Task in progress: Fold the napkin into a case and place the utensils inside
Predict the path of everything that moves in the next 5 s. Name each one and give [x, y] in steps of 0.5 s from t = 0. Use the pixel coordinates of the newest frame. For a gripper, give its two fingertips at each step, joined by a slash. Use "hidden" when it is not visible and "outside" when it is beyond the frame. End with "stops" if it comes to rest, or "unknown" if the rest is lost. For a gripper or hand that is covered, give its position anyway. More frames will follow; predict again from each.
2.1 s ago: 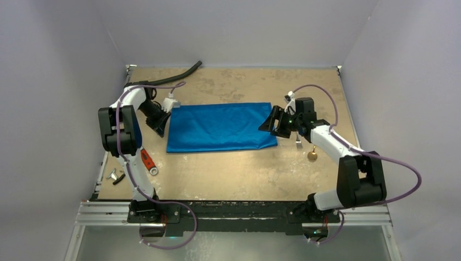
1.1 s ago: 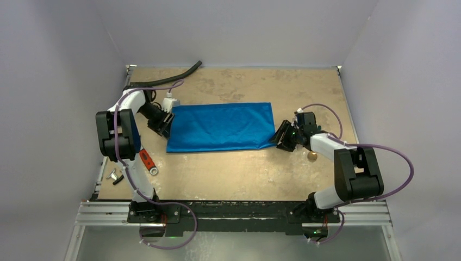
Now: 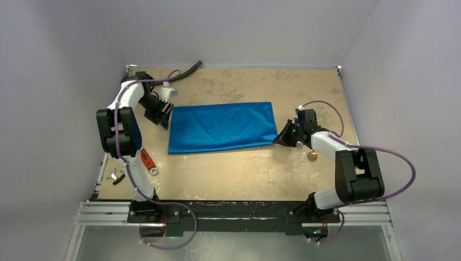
blue cloth napkin: [222, 128] [223, 127] [225, 127] [224, 128] [219, 129] [215, 130] [212, 131] [208, 131] stops
robot's left gripper: [160, 124]/[168, 128] [164, 138]/[169, 140] [172, 136]/[176, 138] [176, 135]/[179, 137] stops
robot's right gripper: [274, 141]/[274, 141] [275, 132]/[275, 132] [277, 133]/[277, 133] [282, 131]/[282, 131] [247, 122]/[247, 122] [225, 127]/[225, 127] [212, 124]/[212, 124] [194, 137]/[194, 137] [185, 135]/[185, 135] [187, 149]/[187, 149] [184, 155]/[186, 154]

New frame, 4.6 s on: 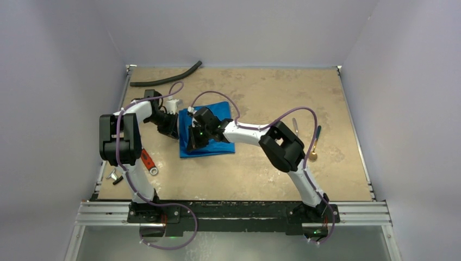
robot's left gripper: [178, 138]/[179, 138] [178, 138]/[178, 138] [176, 138]/[177, 138] [171, 129]/[173, 129] [191, 147]/[193, 148] [185, 151]/[187, 152] [180, 146]/[182, 147] [179, 130]/[187, 137] [175, 117]/[185, 122] [179, 117]/[189, 121] [184, 107]/[192, 110]
robot's right gripper: [187, 150]/[187, 150] [182, 155]/[185, 155] [178, 153]/[183, 152] [201, 109]/[202, 109] [214, 115]/[214, 115] [220, 108]/[220, 108] [228, 113]/[228, 113] [239, 115]/[239, 115] [237, 103]/[239, 103] [235, 105]/[237, 106] [223, 111]/[225, 112]

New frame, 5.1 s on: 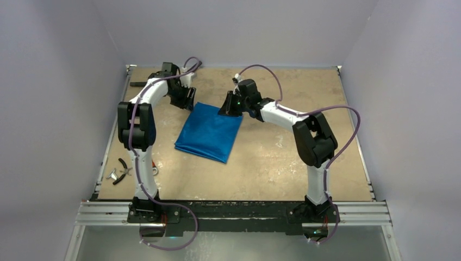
robot's left gripper: [186, 108]/[194, 111] [189, 106]/[197, 109] [195, 108]/[199, 109] [194, 105]/[201, 107] [197, 99]/[204, 101] [200, 101]/[201, 101] [200, 101]/[201, 101] [196, 101]/[202, 104] [199, 104]/[200, 104] [199, 97]/[199, 97] [203, 103]/[204, 103]
robot's right gripper: [219, 113]/[220, 113] [216, 121]/[217, 121] [218, 126]/[218, 126] [217, 127]/[218, 127] [216, 128]/[216, 128] [217, 133]/[217, 133] stops

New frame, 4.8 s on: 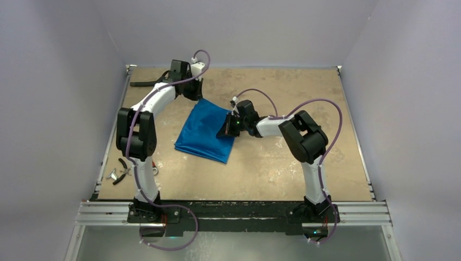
robot's left gripper: [202, 97]/[203, 98] [205, 110]/[206, 110] [210, 128]/[210, 128] [211, 126]/[212, 126] [211, 132]/[212, 132] [220, 138]/[220, 138] [224, 143]/[225, 144] [215, 140]/[224, 147] [186, 137]/[188, 138] [183, 148]/[184, 149] [183, 147]/[184, 148]
robot's right gripper: [217, 136]/[217, 136] [215, 125]/[219, 127] [216, 127]/[222, 133] [215, 129]/[221, 136] [216, 128]/[222, 135] [242, 121]/[249, 127] [237, 114]/[243, 117] [238, 116]/[240, 117] [236, 111]/[236, 111] [237, 120]/[237, 120] [234, 116]/[235, 117]

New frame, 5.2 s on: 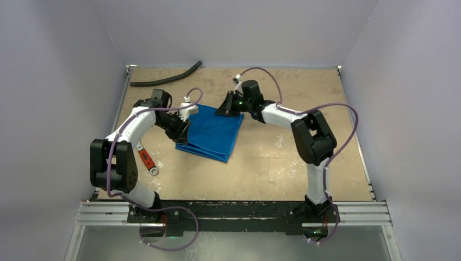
robot's left gripper: [185, 139]/[188, 143] [183, 136]/[189, 141] [183, 138]/[186, 140] [178, 143]/[180, 145] [179, 144]/[180, 145] [178, 128]/[184, 134] [178, 137]/[182, 140] [177, 145]/[179, 147] [180, 142]/[183, 145] [178, 141]/[182, 146] [179, 142]/[183, 150]
robot's right gripper: [216, 113]/[217, 114] [212, 133]/[213, 133] [212, 134]/[212, 134] [220, 122]/[220, 122] [238, 119]/[238, 119] [238, 114]/[238, 114] [235, 118]/[235, 118] [237, 119]/[237, 119] [211, 131]/[212, 131] [200, 145]/[201, 145] [201, 147]/[201, 147]

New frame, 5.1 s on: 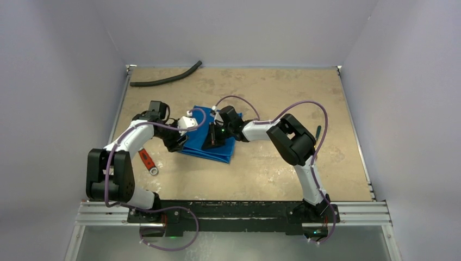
robot's left gripper: [180, 141]/[183, 149] [183, 144]/[184, 152] [181, 150]/[181, 154] [180, 149]/[181, 155] [181, 145]/[183, 151] [185, 140]/[186, 145] [182, 146]/[184, 150] [182, 145]/[184, 151] [178, 107]/[187, 121] [180, 127]/[184, 144] [182, 145]/[180, 162]
robot's right gripper: [202, 149]/[202, 149] [203, 152]/[203, 152] [203, 154]/[203, 154] [191, 139]/[191, 139] [191, 150]/[191, 150] [192, 151]/[192, 151] [203, 148]/[204, 149] [217, 155]/[220, 156] [209, 130]/[225, 120] [230, 143]/[244, 127] [220, 167]/[227, 147]

